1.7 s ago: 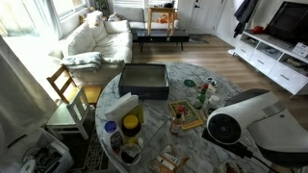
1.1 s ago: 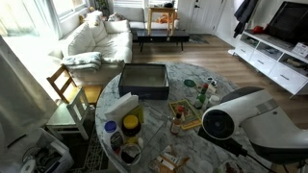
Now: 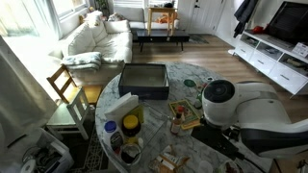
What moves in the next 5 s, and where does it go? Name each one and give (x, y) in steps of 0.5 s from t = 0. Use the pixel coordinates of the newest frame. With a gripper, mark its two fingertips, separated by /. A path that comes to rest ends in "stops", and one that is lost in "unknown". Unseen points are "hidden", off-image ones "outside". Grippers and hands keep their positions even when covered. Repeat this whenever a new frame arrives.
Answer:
gripper: (228, 137)/(208, 128) (229, 149)/(209, 138) (224, 162)/(204, 150) (214, 153)/(192, 141) (213, 156)/(191, 144) (218, 170)/(193, 160) (217, 171)/(200, 163) (209, 171)/(198, 165) (206, 171)/(200, 168) (213, 171)/(195, 164) (206, 171)/(200, 169)

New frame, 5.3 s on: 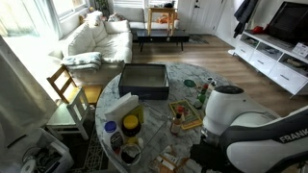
small translucent plastic cup: hidden (203, 163) (207, 140) (211, 129) (216, 122) (227, 120) (229, 121) stops
gripper: (204, 171)/(203, 171) (198, 163)/(198, 162) (204, 132)/(203, 131) (206, 128)/(205, 127) (211, 118)/(210, 118) (224, 118)/(223, 118) (227, 122)/(226, 122) (226, 121)/(225, 120) (229, 120)/(221, 117) (232, 102)/(213, 95) (234, 92)/(218, 91)

